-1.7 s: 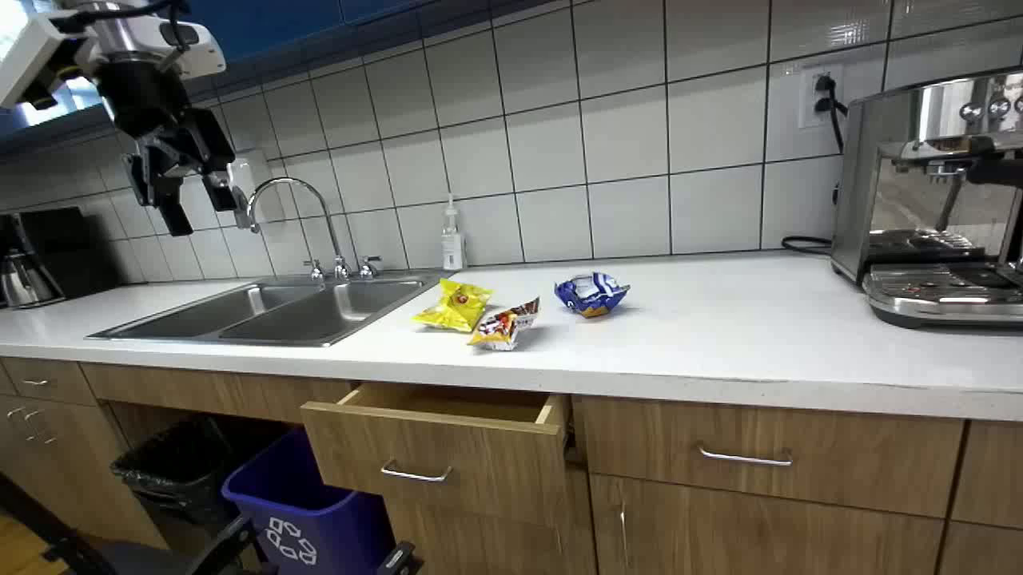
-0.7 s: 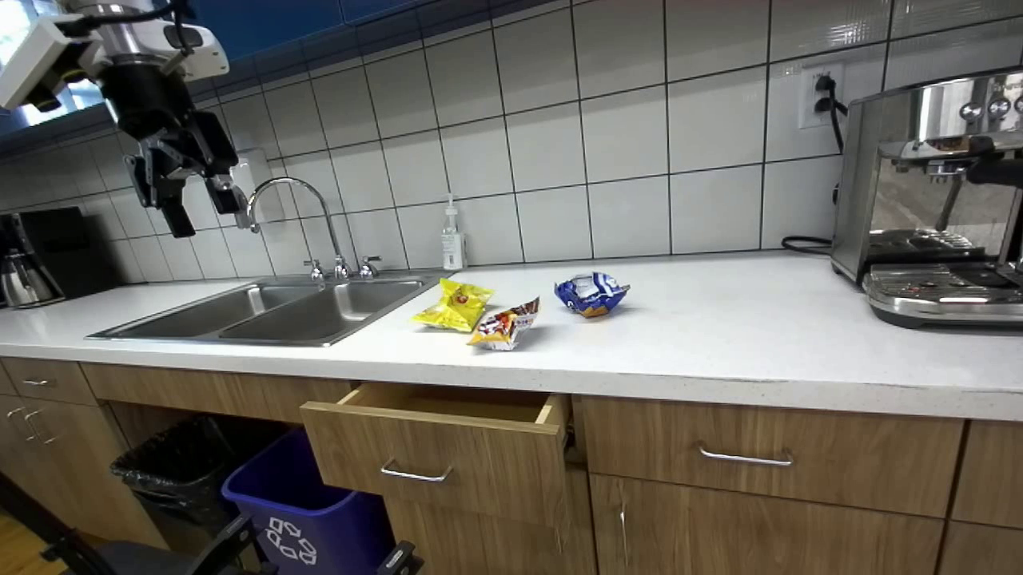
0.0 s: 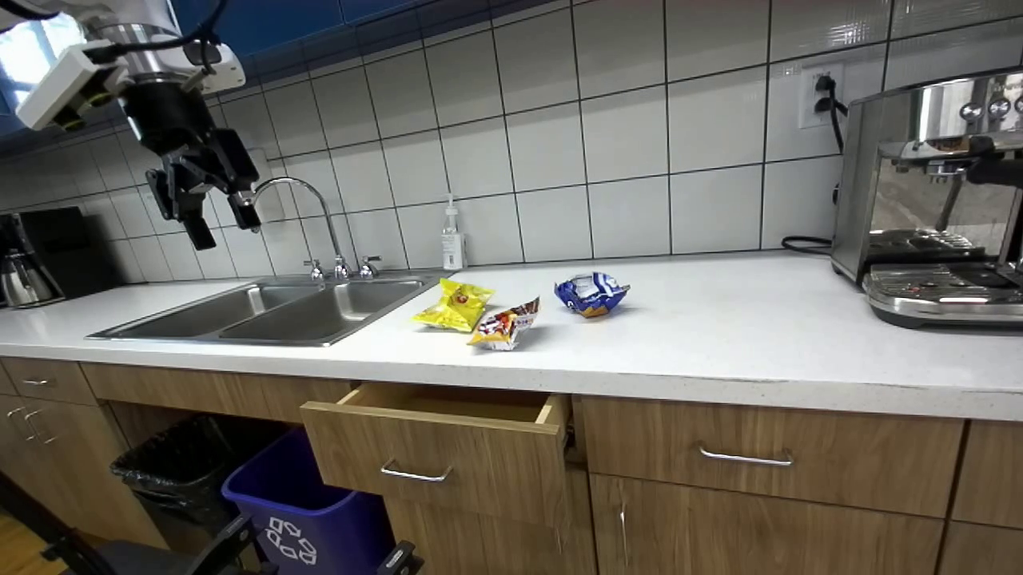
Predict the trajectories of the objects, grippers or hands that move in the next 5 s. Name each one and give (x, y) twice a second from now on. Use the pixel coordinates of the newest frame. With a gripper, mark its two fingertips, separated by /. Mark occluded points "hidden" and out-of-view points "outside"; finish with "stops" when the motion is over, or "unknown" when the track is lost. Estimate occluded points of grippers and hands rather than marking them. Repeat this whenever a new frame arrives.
gripper: (255, 226)/(210, 246) (277, 238)/(232, 254) (299, 244)/(252, 260) (314, 258)/(267, 272) (335, 278)/(285, 290) (354, 303)/(303, 313) (367, 326)/(315, 333) (381, 350)/(328, 356) (399, 370)/(347, 374) (422, 383)/(371, 386) (437, 391)/(388, 393)

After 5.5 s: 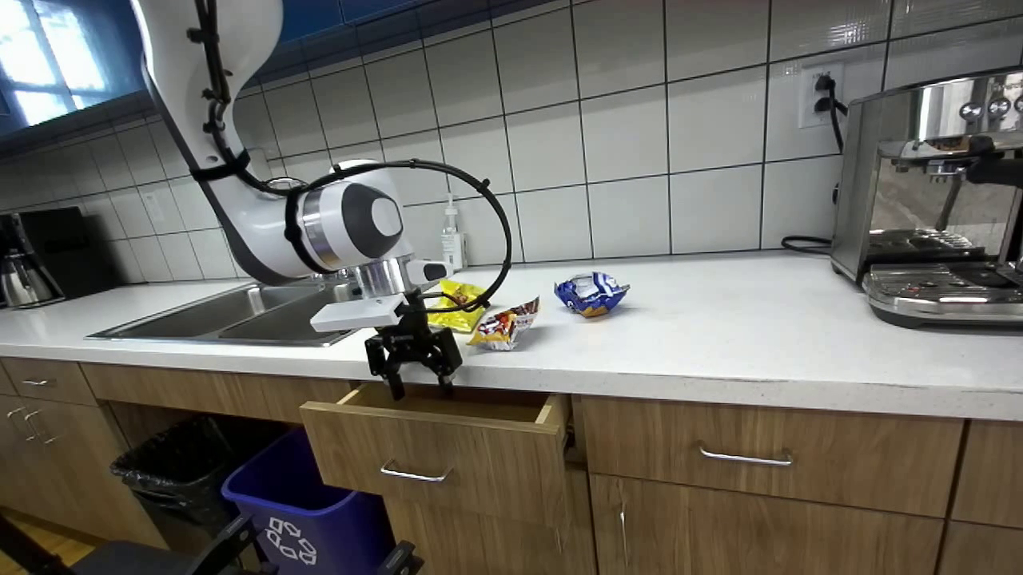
wooden drawer: (441, 449) (441, 449) (441, 449) (438, 452) (432, 460) (420, 474) stops
gripper: (447, 396)/(400, 399) (455, 405)/(408, 407) (453, 413)/(406, 415) (447, 419)/(399, 419) (428, 427)/(380, 425) (405, 452)/(355, 446) (402, 454)/(352, 448) (405, 451)/(356, 445) (408, 451)/(358, 444) (419, 441)/(371, 435) (429, 444)/(381, 438)

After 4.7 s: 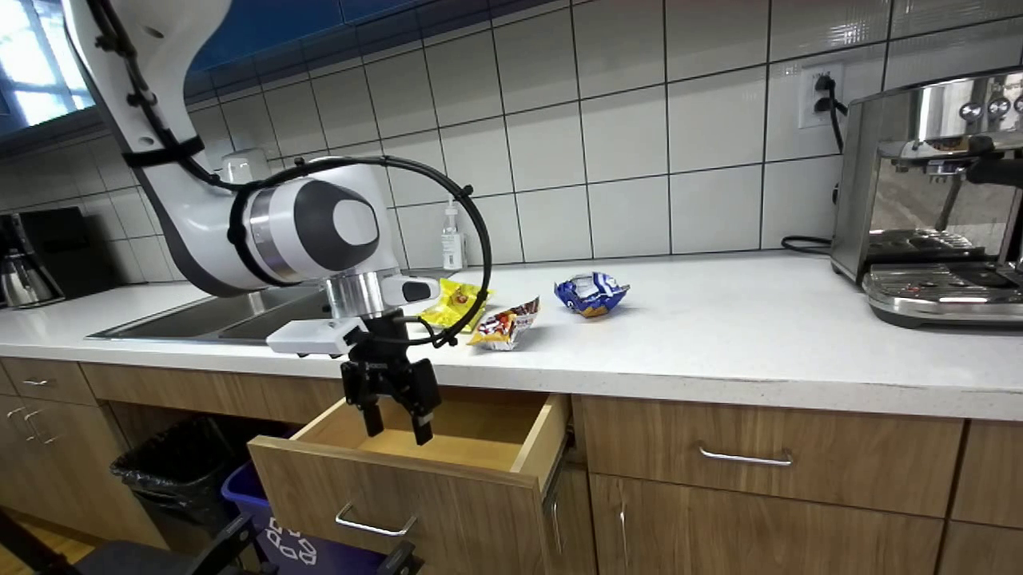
wooden drawer: (419, 476) (419, 476) (419, 476) (416, 479) (410, 484) (404, 491) (399, 497) stops
gripper: (424, 440)/(376, 435) (431, 450)/(383, 445) (432, 460)/(384, 454) (430, 461)/(382, 456) (422, 473)/(372, 467) (408, 490)/(358, 482) (398, 501)/(346, 493) (396, 479)/(345, 473) (391, 432)/(343, 429) (383, 387)/(338, 386) (380, 377)/(335, 376)

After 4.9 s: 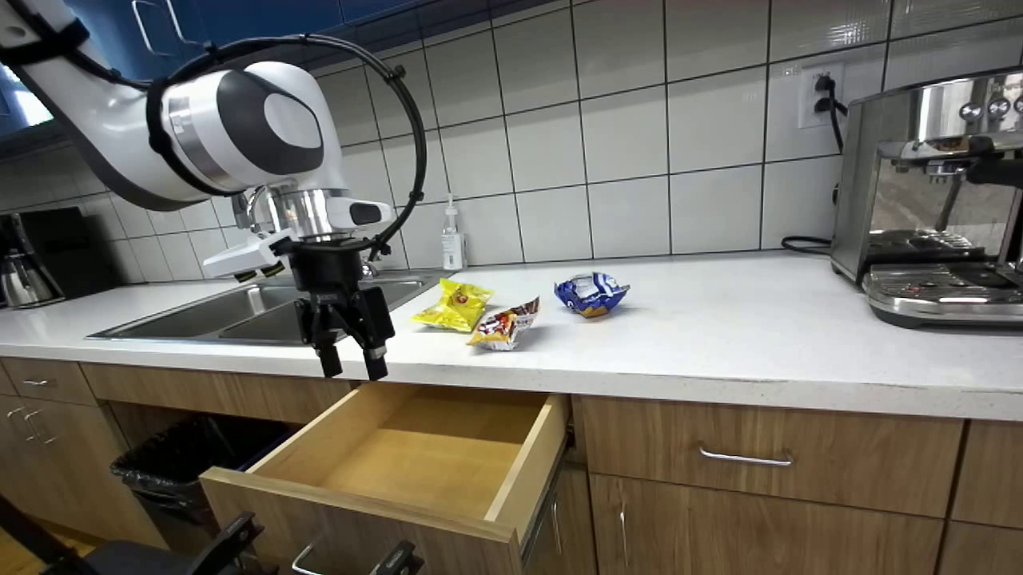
gripper: (380, 377)/(335, 376) (381, 376)/(336, 375) (400, 354)/(353, 355) (416, 336)/(369, 339) (430, 323)/(384, 327) (441, 315)/(396, 317) (451, 306)/(407, 308) (458, 302)/(416, 303) (461, 301)/(421, 301) (466, 300)/(426, 300) (468, 299)/(429, 299)

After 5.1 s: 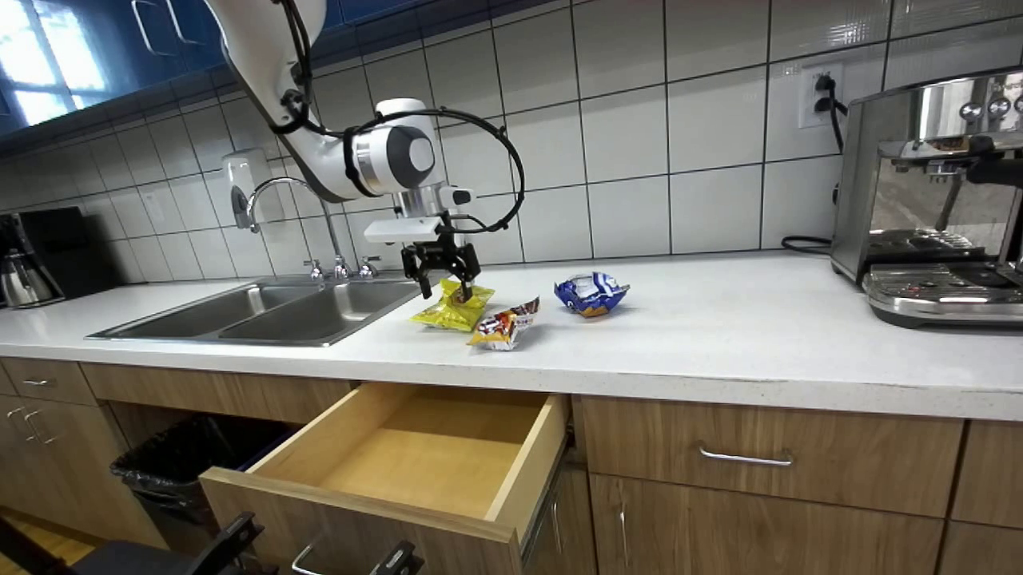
yellow chip bag: (456, 307) (456, 307) (455, 307) (452, 308) (451, 308) (444, 305) (434, 307) (419, 311) (406, 318) (394, 328) (380, 350)
gripper: (468, 298)/(429, 298) (469, 297)/(431, 297) (462, 299)/(441, 300) (452, 300)/(451, 300) (450, 301)/(450, 301) (444, 297)/(443, 297) (434, 298)/(433, 298) (420, 302)/(419, 302) (406, 308)/(405, 308) (392, 318)/(392, 318) (378, 338)/(378, 338)

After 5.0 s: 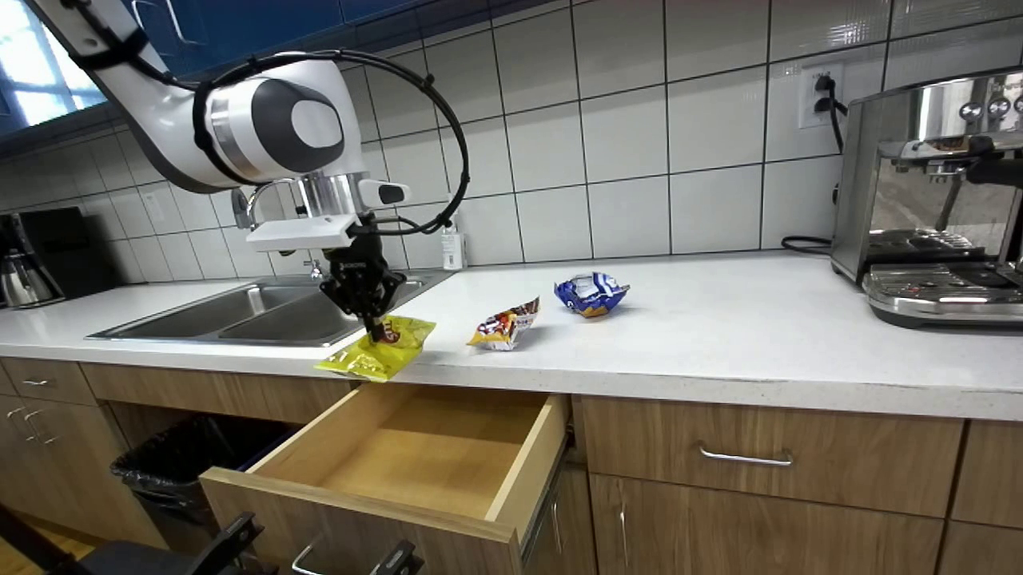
yellow chip bag: (380, 350) (367, 371) (356, 386) (348, 402) (346, 424) (368, 456) (376, 466) stops
gripper: (378, 338)/(378, 338) (367, 359)/(366, 359) (358, 372)/(357, 372) (350, 389)/(349, 389) (342, 407)/(341, 407) (345, 413)/(339, 414) (362, 400)/(323, 404) (373, 373)/(319, 378) (386, 346)/(334, 351) (409, 321)/(360, 325) (433, 300)/(387, 301)

